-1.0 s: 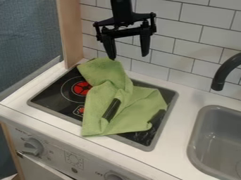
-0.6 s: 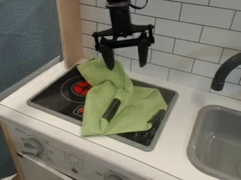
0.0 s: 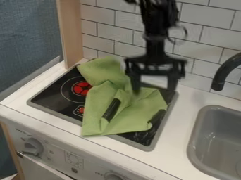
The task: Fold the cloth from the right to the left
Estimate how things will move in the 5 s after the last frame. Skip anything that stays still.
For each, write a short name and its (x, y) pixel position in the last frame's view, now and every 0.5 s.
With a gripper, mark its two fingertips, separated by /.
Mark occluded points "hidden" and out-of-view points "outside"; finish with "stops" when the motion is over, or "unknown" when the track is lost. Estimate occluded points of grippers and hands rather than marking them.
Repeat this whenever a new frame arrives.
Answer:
green cloth: (119, 99) (119, 99) (121, 99) (124, 99) (128, 100) (129, 97) (117, 86) (109, 90) (100, 95) (101, 97) (104, 98)
black robot gripper: (136, 92)/(171, 94) (143, 117)/(173, 123) (148, 121)/(165, 126) (155, 123)/(162, 125) (161, 116)/(169, 118) (157, 93)/(165, 94) (115, 70)/(122, 70) (95, 78)/(102, 77) (80, 93)/(88, 91) (73, 98)/(88, 96) (68, 95)/(95, 93)

